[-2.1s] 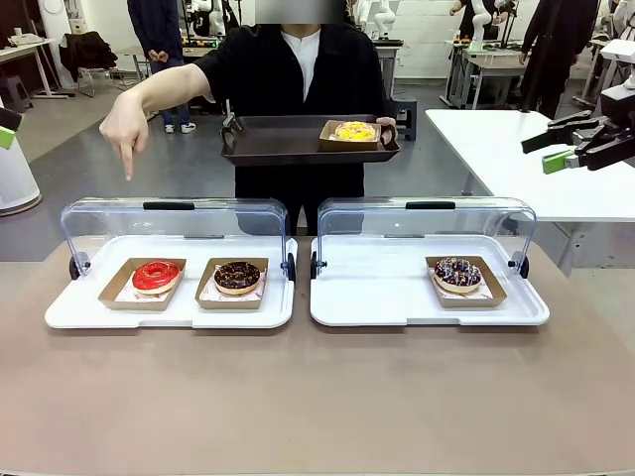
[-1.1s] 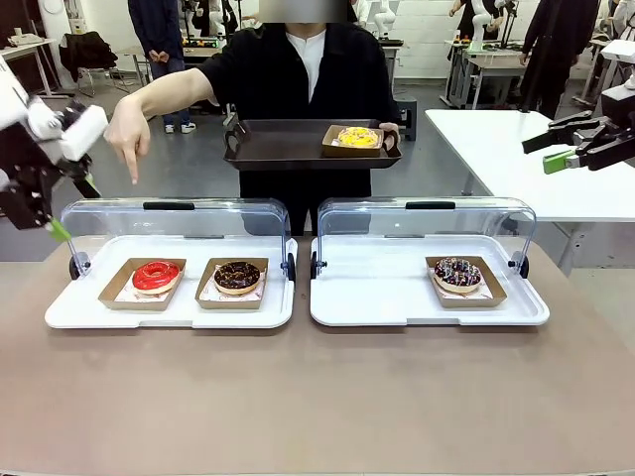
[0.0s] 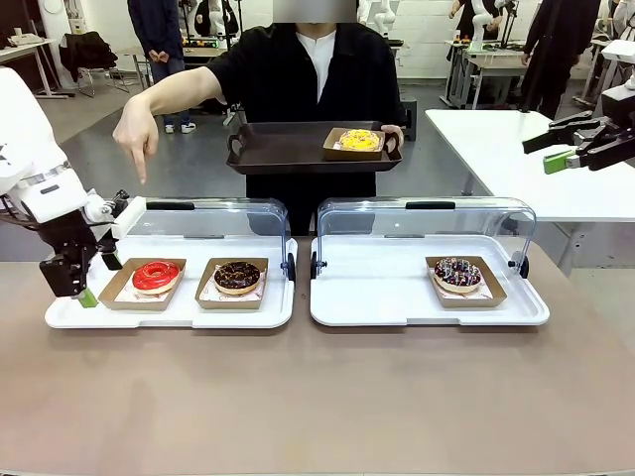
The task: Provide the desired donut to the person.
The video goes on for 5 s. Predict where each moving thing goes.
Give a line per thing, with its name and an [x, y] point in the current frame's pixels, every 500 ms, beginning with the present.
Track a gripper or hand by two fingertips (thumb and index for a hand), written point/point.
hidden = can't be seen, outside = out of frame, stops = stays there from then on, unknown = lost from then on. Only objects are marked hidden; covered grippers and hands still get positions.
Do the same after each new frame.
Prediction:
red glazed donut in cardboard box: [144, 284] [144, 284] [144, 284] [144, 284] [144, 284] [144, 284] [146, 283] [146, 279] [141, 277] [125, 261] [96, 219]
human hand on the left: [151, 154]/[143, 182] [152, 155]/[145, 183] [151, 156]/[144, 184] [151, 156]/[143, 184] [151, 157]/[143, 185] [152, 157]/[144, 185] [152, 157]/[144, 185] [152, 157]/[144, 185] [152, 155]/[143, 183] [165, 152]/[155, 176] [200, 147]/[189, 163]
robot's left gripper: [92, 306]/[117, 272] [92, 308]/[116, 275] [93, 308]/[117, 274] [103, 314]/[125, 284] [109, 310]/[125, 280] [107, 315]/[122, 285] [113, 311]/[124, 288] [117, 306]/[120, 298] [117, 302]/[118, 301] [88, 293]/[88, 293] [15, 277]/[16, 277]

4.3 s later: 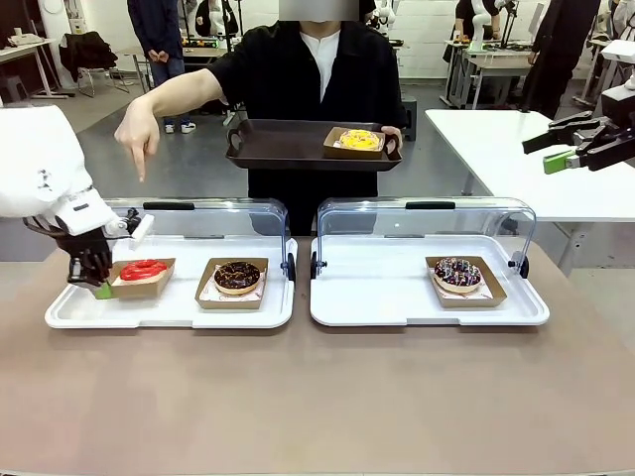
red glazed donut in cardboard box: [137, 278] [108, 236] [79, 195] [64, 167] [65, 164] [65, 164] [106, 150] [157, 134] [207, 117] [225, 133] [230, 152]
dark serving tray with handles: [314, 145] [313, 148] [313, 152] [310, 152] [298, 163] [290, 182] [288, 188] [288, 191] [287, 193] [289, 191] [289, 188]
yellow sprinkled donut in cardboard box: [354, 143] [354, 146] [353, 149] [351, 149] [345, 160] [344, 182] [344, 189] [344, 191] [344, 194] [346, 191] [346, 188]
human hand on the left: [151, 154]/[142, 181] [186, 149]/[175, 168] [222, 145]/[209, 155] [241, 141]/[227, 145] [229, 145]/[212, 150] [215, 160]/[195, 164] stops
human hand on the right: [382, 129]/[391, 146] [381, 132]/[390, 148] [380, 134]/[389, 151] [381, 133]/[388, 151] [373, 126]/[386, 151] [373, 154]/[392, 169] [374, 163]/[393, 175] stops
robot's left gripper: [110, 297]/[110, 297] [39, 289]/[40, 288] [1, 233]/[1, 233] [15, 178]/[15, 178] [16, 177]/[16, 177] [16, 177]/[16, 177] [17, 177]/[17, 177] [51, 127]/[52, 126] [155, 113]/[156, 113] [198, 137]/[198, 137] [196, 153]/[196, 153]

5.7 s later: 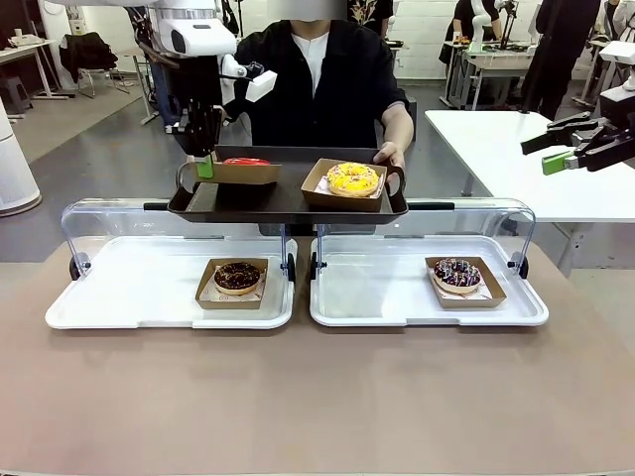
red glazed donut in cardboard box: [237, 172] [239, 181] [237, 187] [238, 187] [242, 183] [249, 174] [256, 165] [311, 153] [392, 141] [451, 140] [511, 139]
dark serving tray with handles: [290, 185] [288, 185] [287, 187] [288, 187] [291, 183] [297, 176] [302, 169] [348, 156] [415, 143] [456, 139] [498, 136]
yellow sprinkled donut in cardboard box: [344, 184] [344, 184] [343, 187] [344, 187] [347, 183] [350, 175] [354, 166] [392, 149] [446, 131] [472, 127] [498, 124]
human hand on the left: [214, 161]/[192, 166] [213, 161]/[192, 166] [213, 162]/[191, 167] [214, 163]/[193, 167] [217, 160]/[196, 164] [222, 154]/[200, 158] [226, 147]/[205, 152] [269, 141]/[259, 150] [337, 138]/[342, 152] [412, 146]/[411, 156] [487, 154]/[479, 161]
human hand on the right: [374, 161]/[393, 174] [373, 161]/[392, 174] [372, 162]/[391, 175] [372, 162]/[391, 175] [373, 160]/[392, 172] [375, 155]/[393, 166] [376, 150]/[394, 159] [386, 136]/[401, 143] [404, 121]/[413, 125] [429, 119]/[432, 127] [454, 118]/[451, 129]
robot's left gripper: [208, 176]/[208, 176] [209, 180]/[215, 175] [206, 183]/[219, 171] [202, 182]/[221, 164] [196, 169]/[217, 150] [119, 163]/[147, 138] [75, 185]/[102, 156] [74, 187]/[101, 158] [72, 184]/[98, 156] [26, 164]/[46, 142] [4, 176]/[32, 158]

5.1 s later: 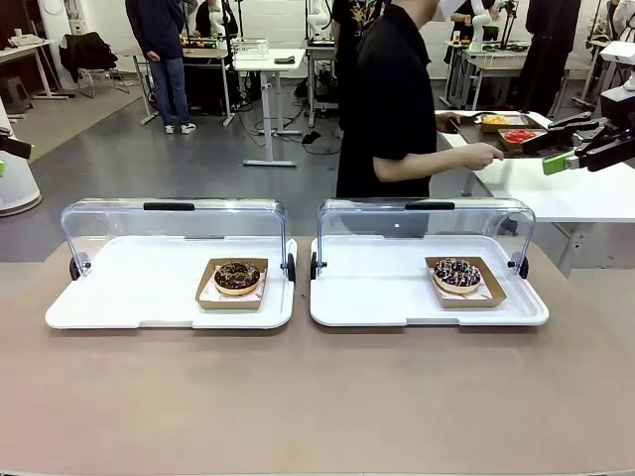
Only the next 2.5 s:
red glazed donut in cardboard box: [523, 139] [546, 159] [556, 172] stops
dark serving tray with handles: [506, 135] [524, 155] [536, 167] stops
yellow sprinkled donut in cardboard box: [503, 123] [518, 142] [526, 153] stops
human hand on the left: [502, 156]/[493, 162] [529, 177]/[526, 187] [541, 186]/[548, 196] stops
human hand on the right: [459, 118]/[454, 130] [480, 134]/[476, 143] [492, 142]/[486, 149] stops

